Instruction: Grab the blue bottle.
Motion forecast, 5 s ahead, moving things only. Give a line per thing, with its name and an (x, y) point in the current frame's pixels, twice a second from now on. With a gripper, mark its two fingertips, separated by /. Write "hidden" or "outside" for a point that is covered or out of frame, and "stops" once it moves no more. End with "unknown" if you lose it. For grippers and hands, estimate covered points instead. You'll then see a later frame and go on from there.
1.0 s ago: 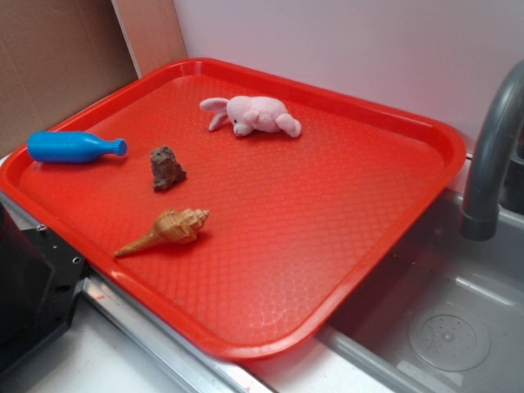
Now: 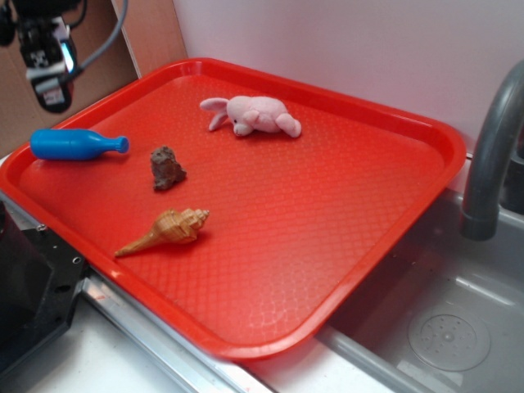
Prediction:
blue plastic bottle: (76, 145) (84, 139) (90, 165) (104, 140) (129, 110) (133, 104) (132, 102) (129, 101) stops
robot's right gripper: (73, 71)/(72, 98) (57, 133)/(47, 169) (73, 156)/(63, 189) (99, 121)/(97, 137) (106, 77)/(106, 98) (113, 72)/(111, 103) (113, 82)/(108, 114) (121, 86)/(116, 118) (146, 85)/(140, 117) (152, 80)/(146, 109) (129, 68)/(131, 96)

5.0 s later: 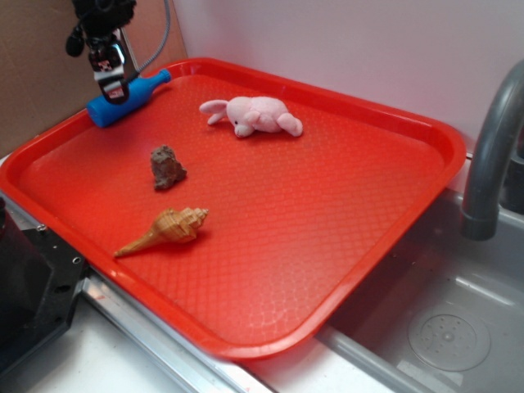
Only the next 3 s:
blue plastic bottle: (126, 99) (126, 99) (126, 99) (130, 100) (133, 99) (127, 95) (89, 44)
robot's right gripper: (129, 68)/(131, 96) (108, 56)/(120, 82) (121, 77)/(131, 102) (137, 95)/(145, 120) (142, 98)/(149, 117) (136, 102)/(142, 123) (103, 45)/(110, 61)

